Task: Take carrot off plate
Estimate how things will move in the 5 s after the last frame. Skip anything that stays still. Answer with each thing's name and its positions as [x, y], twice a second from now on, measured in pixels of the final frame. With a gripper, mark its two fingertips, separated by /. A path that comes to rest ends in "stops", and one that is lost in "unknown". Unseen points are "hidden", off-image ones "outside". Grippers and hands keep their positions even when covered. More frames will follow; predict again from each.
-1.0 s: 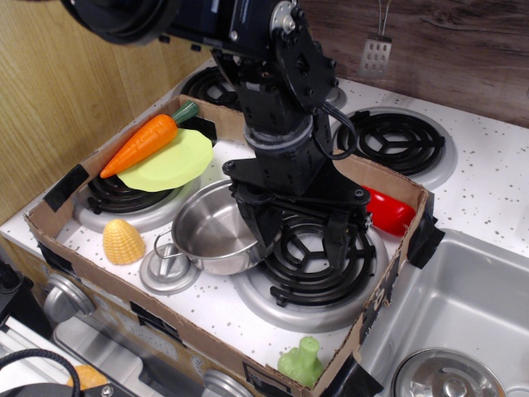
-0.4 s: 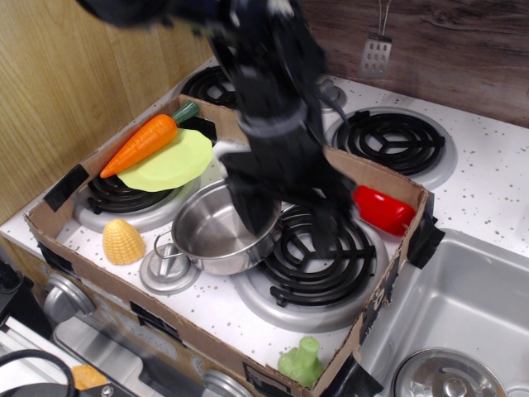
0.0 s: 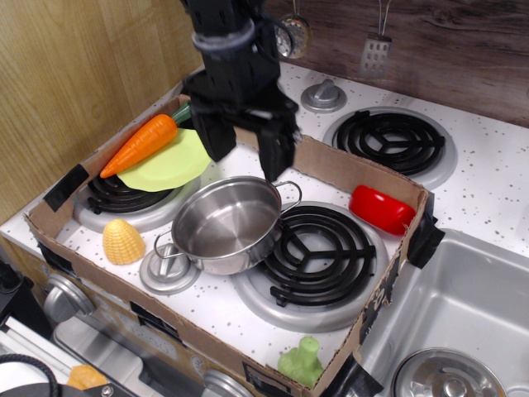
orange toy carrot: [149, 140] [149, 140] [149, 140] [149, 140] [150, 145] [155, 141] [166, 127] [177, 113] [210, 117] [273, 154] [278, 192]
black robot gripper: [217, 159]/[274, 179] [175, 120]/[221, 140] [164, 113]/[203, 136] [154, 108]/[188, 128] [156, 127]/[191, 148] [161, 131]/[197, 154] [171, 118]/[207, 141] [181, 105]/[216, 127] [206, 112]/[250, 131] [257, 149]/[311, 159] [248, 193]/[301, 190]

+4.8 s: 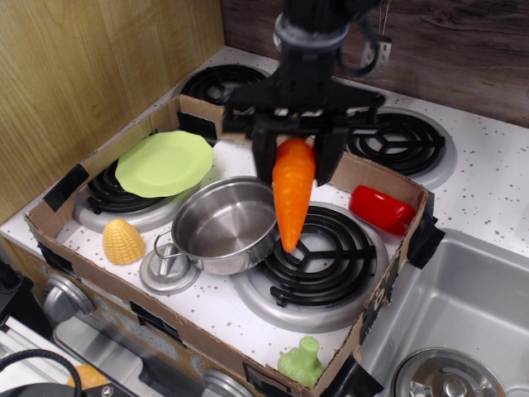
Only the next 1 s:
orange toy carrot: [293, 182] [255, 208] [216, 234]
black robot gripper: [265, 180]/[322, 184] [223, 211]/[270, 200] [180, 242]/[218, 217]

